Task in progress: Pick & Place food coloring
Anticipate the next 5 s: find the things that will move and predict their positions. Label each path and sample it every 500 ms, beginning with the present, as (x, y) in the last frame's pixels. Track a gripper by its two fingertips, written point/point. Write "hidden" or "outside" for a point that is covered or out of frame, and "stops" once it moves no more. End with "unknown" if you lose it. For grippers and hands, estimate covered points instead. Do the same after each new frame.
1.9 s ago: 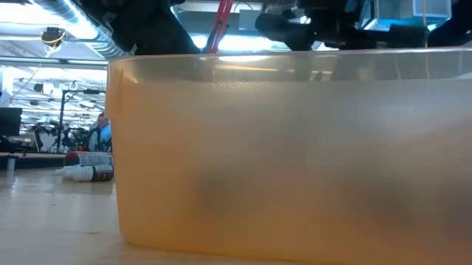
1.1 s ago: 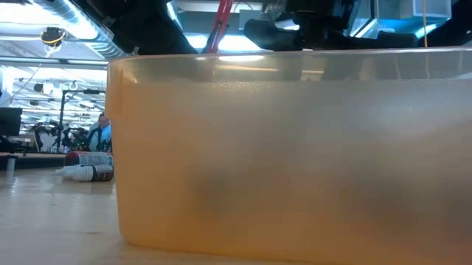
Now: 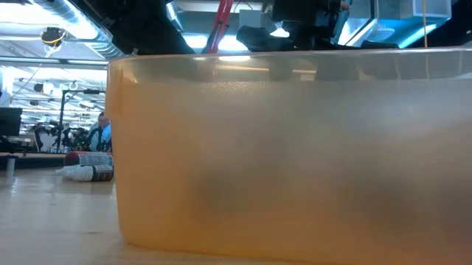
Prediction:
left gripper: (210, 87)/(201, 88) (210, 87)/(201, 88) (210, 87)/(201, 88) (210, 87)/(201, 88) (210, 87)/(201, 88) (210, 87)/(201, 88) (210, 87)/(201, 88) (210, 87)/(201, 88) (210, 87)/(201, 88) (210, 88)/(201, 89) (204, 97)/(193, 98)
right gripper: (280, 112)/(321, 112) (285, 90)/(326, 88) (314, 53)/(355, 45) (331, 87)/(375, 83) (342, 111)/(383, 109) (317, 101)/(352, 101) (301, 99)/(327, 99) (294, 109)/(318, 109) (290, 114)/(311, 114) (287, 94)/(308, 92) (306, 64)/(321, 61)

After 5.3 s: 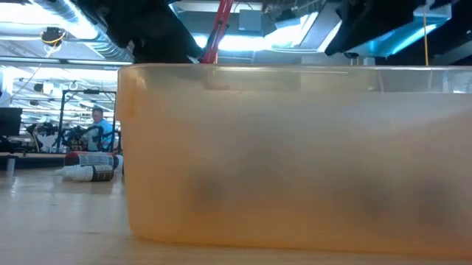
dark food coloring bottle: hidden hidden hidden hidden hidden hidden hidden hidden (234, 72) (244, 128) (241, 166)
left gripper: (196, 107)/(184, 107) (159, 140)/(146, 138) (152, 155)/(140, 152) (146, 168)/(135, 164) (143, 169)/(136, 166) (153, 147)/(146, 144) (162, 124)/(155, 122) (186, 82)/(178, 82) (236, 68)/(227, 70) (248, 122)/(237, 123) (249, 155)/(237, 156)
right gripper: (326, 54)/(333, 52) (324, 77)/(333, 78) (325, 78)/(338, 81) (326, 79)/(341, 82) (326, 79)/(341, 82) (326, 79)/(341, 82) (326, 79)/(341, 82) (327, 81)/(342, 84) stops

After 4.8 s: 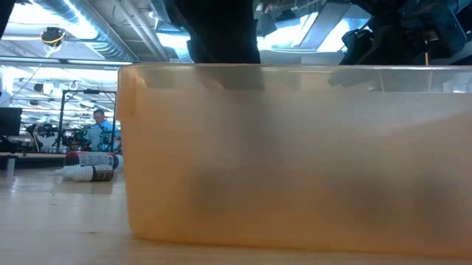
dark food coloring bottle: (243, 158) (237, 177) (231, 193) stops
left gripper: (249, 151)/(237, 152) (249, 162)/(236, 162) (244, 155)/(230, 153) (212, 93)/(198, 92) (153, 109)/(142, 108) (122, 128)/(115, 123) (111, 125)/(107, 117) (103, 134)/(103, 124) (101, 158)/(104, 151) (93, 180)/(97, 173) (92, 186)/(97, 178)

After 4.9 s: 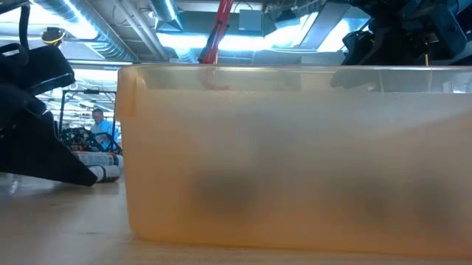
translucent orange plastic bin: (299, 156) (299, 156) (299, 156) (300, 156) (300, 156) (306, 156) (313, 157) stops
small white-capped food coloring bottle: (96, 174) (96, 174) (97, 174) hidden hidden hidden (249, 1) hidden hidden hidden hidden
dark food coloring bottle: (228, 194) (228, 194) (228, 194) (228, 194) (229, 194) (235, 195) (242, 196) stops
left gripper: (92, 185)/(97, 178) (92, 186)/(97, 179) (102, 185)/(107, 179) (124, 151)/(129, 145) (147, 117)/(151, 112) (188, 70)/(189, 64) (235, 19)/(231, 13) outside outside outside outside

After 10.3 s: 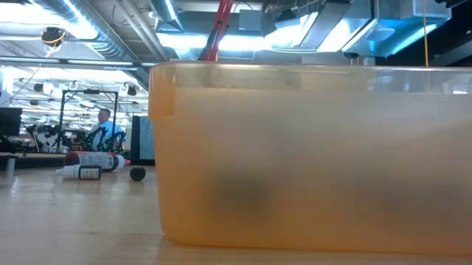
small white-capped food coloring bottle: hidden hidden hidden hidden hidden hidden (267, 35) (267, 27) (268, 22) hidden hidden
left gripper: outside outside outside outside outside outside (257, 38)/(264, 26) (257, 30)/(264, 19) (255, 50)/(256, 43) (245, 107)/(236, 105) (237, 136)/(227, 134)

